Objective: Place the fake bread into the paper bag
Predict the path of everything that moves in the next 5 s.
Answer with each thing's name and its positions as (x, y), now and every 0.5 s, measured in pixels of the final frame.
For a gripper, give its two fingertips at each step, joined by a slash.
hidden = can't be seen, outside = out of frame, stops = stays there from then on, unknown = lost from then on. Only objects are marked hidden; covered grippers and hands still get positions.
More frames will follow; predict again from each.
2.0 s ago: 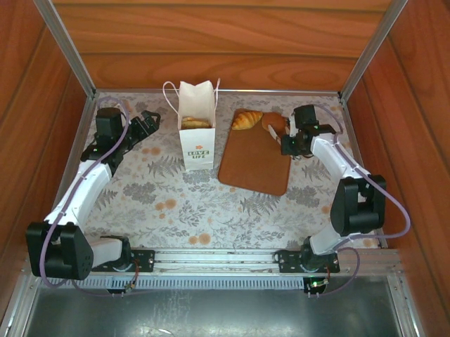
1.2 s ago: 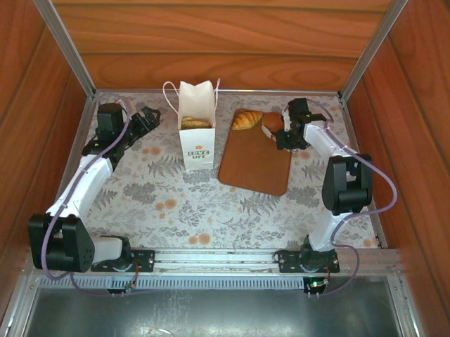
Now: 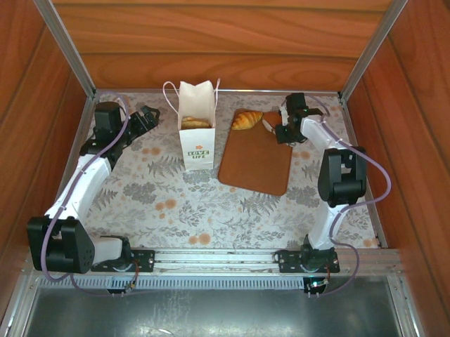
round bun: (274, 121) (277, 112) (273, 102) (256, 92) (223, 81) (195, 78) (197, 86) (199, 94) (200, 103) (200, 111) (200, 111)
white-tipped metal tongs: (280, 130) (285, 127) (284, 124) (273, 119) (248, 110) (222, 106) (221, 110) (220, 114) (218, 114) (216, 112) (250, 101)
robot's left gripper: (139, 122)/(158, 111) (144, 118)/(162, 109) (168, 117)/(183, 110) (177, 115)/(185, 110) (178, 114)/(183, 111) (177, 112)/(180, 110) (176, 113)/(178, 111) (175, 113)/(177, 112) (175, 113)/(177, 112) (174, 113)/(177, 112) (170, 113)/(176, 110)
robot's right gripper: (279, 138)/(289, 137) (286, 135)/(296, 134) (283, 133)/(294, 132) (271, 134)/(281, 131) (249, 119)/(258, 113) (215, 117)/(223, 112) (217, 120)/(226, 117) (222, 125)/(231, 121) (218, 125)/(232, 119) (217, 121)/(231, 114) (228, 104)/(242, 98)

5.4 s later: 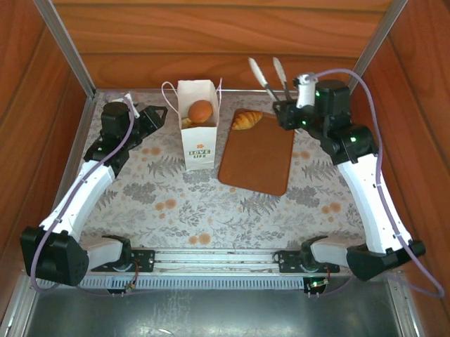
croissant: (247, 120) (247, 120) (247, 120) (247, 121) (247, 122) (249, 124) (255, 121) (260, 110) (265, 99) (245, 68) (200, 83)
white-tipped metal tongs: (277, 93) (268, 105) (259, 117) (255, 124) (254, 128) (256, 130) (262, 127) (267, 123) (271, 119) (261, 101) (224, 112)
robot's left gripper: (157, 114)/(166, 108) (147, 116)/(161, 107) (135, 121)/(152, 112) (130, 127)/(148, 118) (131, 129)/(149, 120) (130, 128)/(149, 120) (129, 128)/(148, 120) (129, 128)/(148, 120) (133, 118)/(151, 111) (169, 114)/(182, 108) (174, 114)/(181, 109)
robot's right gripper: (273, 105)/(288, 103) (272, 141)/(284, 142) (256, 133)/(269, 134) (248, 128)/(263, 128) (247, 132)/(263, 131) (261, 140)/(276, 139) (256, 139)/(270, 139) (255, 142)/(266, 142) (267, 133)/(277, 132) (260, 110)/(270, 108) (222, 120)/(230, 114)

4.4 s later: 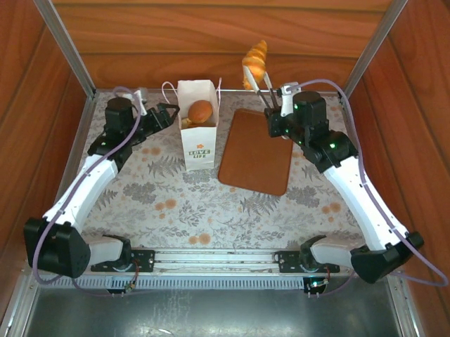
croissant: (255, 65) (209, 80) (192, 96) (193, 106) (190, 114) stops
white-tipped metal tongs: (268, 99) (231, 110) (217, 119) (215, 123) (213, 121) (219, 109) (244, 111) (270, 131) (267, 153) (265, 161) (263, 167)
robot's left gripper: (164, 114)/(178, 108) (174, 114)/(182, 109) (174, 114)/(178, 112) (173, 114)/(177, 111) (172, 115)/(176, 112) (168, 113)/(174, 109) (150, 116)/(161, 110) (129, 138)/(150, 127) (127, 141)/(147, 128) (125, 140)/(145, 126) (121, 140)/(140, 125)
robot's right gripper: (266, 112)/(276, 110) (225, 118)/(234, 113) (221, 129)/(229, 123) (218, 134)/(226, 128) (214, 133)/(227, 125) (216, 126)/(230, 118) (246, 114)/(261, 108) (265, 148)/(278, 146) (262, 164)/(273, 162) (259, 175)/(274, 174) (255, 175)/(276, 174)

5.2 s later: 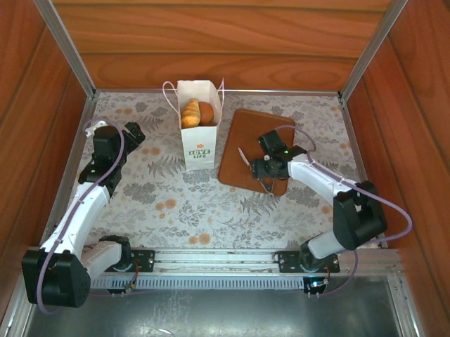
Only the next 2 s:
robot's left gripper: (116, 140)/(136, 124) (98, 141)/(121, 126) (108, 152)/(132, 143) (105, 154)/(130, 148) (112, 158)/(136, 154)
robot's right gripper: (255, 170)/(277, 170) (294, 141)/(320, 147) (302, 156)/(326, 163) (288, 152)/(310, 154) (286, 149)/(308, 151)

